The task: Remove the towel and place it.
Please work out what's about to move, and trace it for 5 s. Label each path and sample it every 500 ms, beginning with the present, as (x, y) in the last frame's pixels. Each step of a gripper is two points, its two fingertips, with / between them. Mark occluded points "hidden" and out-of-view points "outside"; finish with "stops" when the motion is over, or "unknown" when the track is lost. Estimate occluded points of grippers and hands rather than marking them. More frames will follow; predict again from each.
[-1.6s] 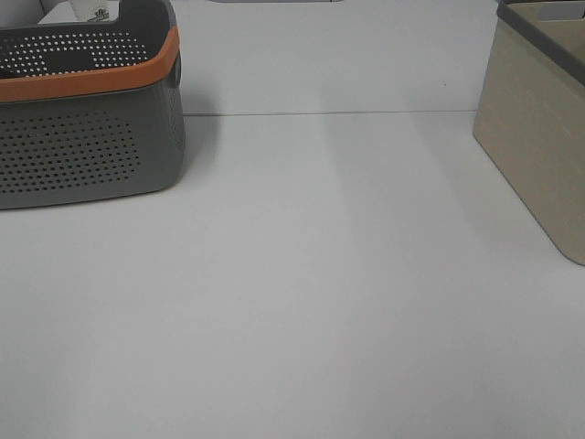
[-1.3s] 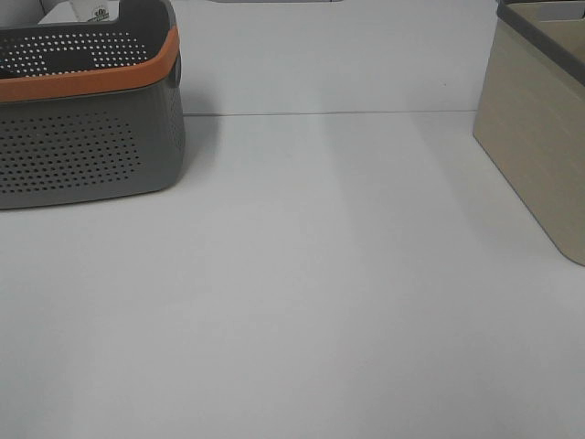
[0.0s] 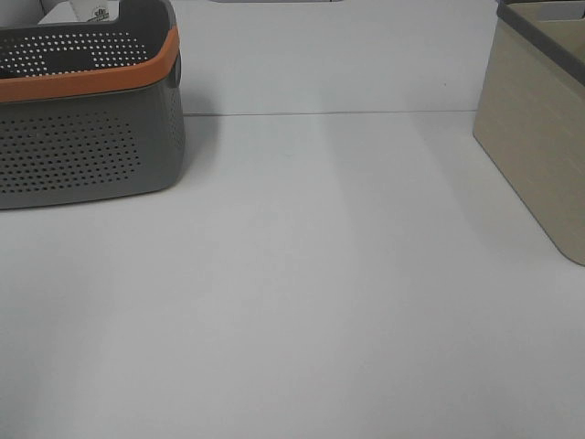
dark grey towel: (5, 74) (5, 74) (5, 74) (5, 74) (5, 74) (5, 74) (4, 74) (4, 62) (9, 61) stops

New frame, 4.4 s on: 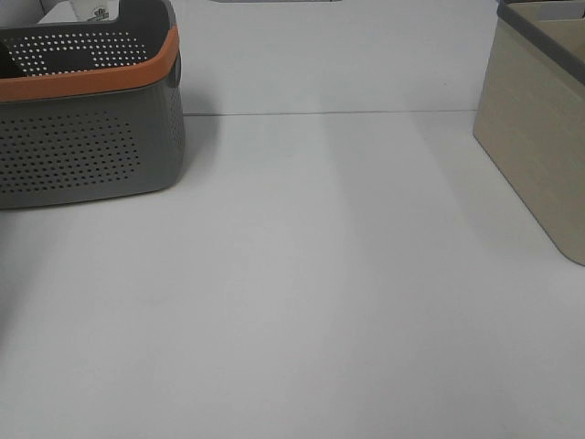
dark grey towel: (8, 64) (9, 62) (15, 53) (26, 45) (37, 38) (93, 35) (156, 34) (246, 45) (268, 89) (286, 106) (264, 112)

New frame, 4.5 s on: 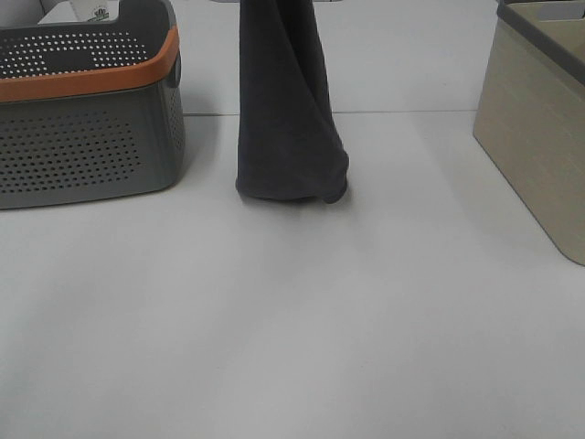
dark grey towel: (287, 105) (266, 112) (245, 119) (234, 130) (223, 142) (215, 142) (220, 142) (216, 140) (235, 142) (288, 143) (318, 136)
right gripper: outside outside outside (429, 142)/(395, 179) (366, 165)/(346, 213) (328, 184)/(312, 224) (303, 200)/(286, 241) (288, 226)/(285, 233) (332, 218)/(331, 225) (395, 145)/(396, 153) (425, 93)/(426, 102)

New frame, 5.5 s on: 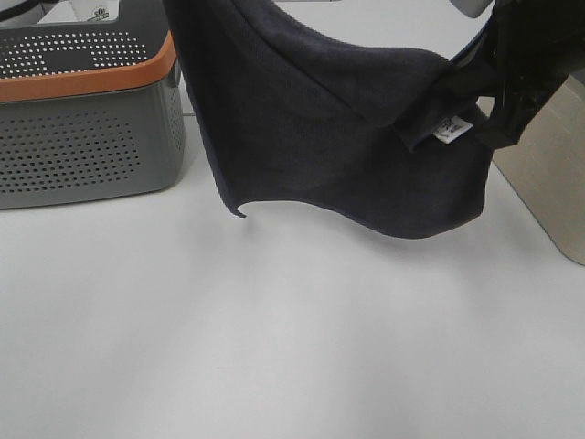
dark grey towel: (329, 122) (339, 112) (338, 99) (327, 117) (318, 189) (332, 229) (336, 232) stops
left gripper: outside (247, 2)/(247, 9) (243, 2)/(243, 9) (235, 33)/(235, 40) (220, 117)/(220, 124) (198, 157)/(220, 179) (165, 148)/(221, 190) (120, 88)/(155, 121) (71, 2)/(73, 24) outside outside
right gripper: (432, 82)/(434, 91) (421, 87)/(424, 95) (410, 88)/(412, 95) (409, 129)/(411, 136) (411, 229)/(413, 236) (400, 268)/(394, 296) (412, 245)/(387, 298) (396, 172)/(375, 206) (378, 73)/(373, 84) outside outside

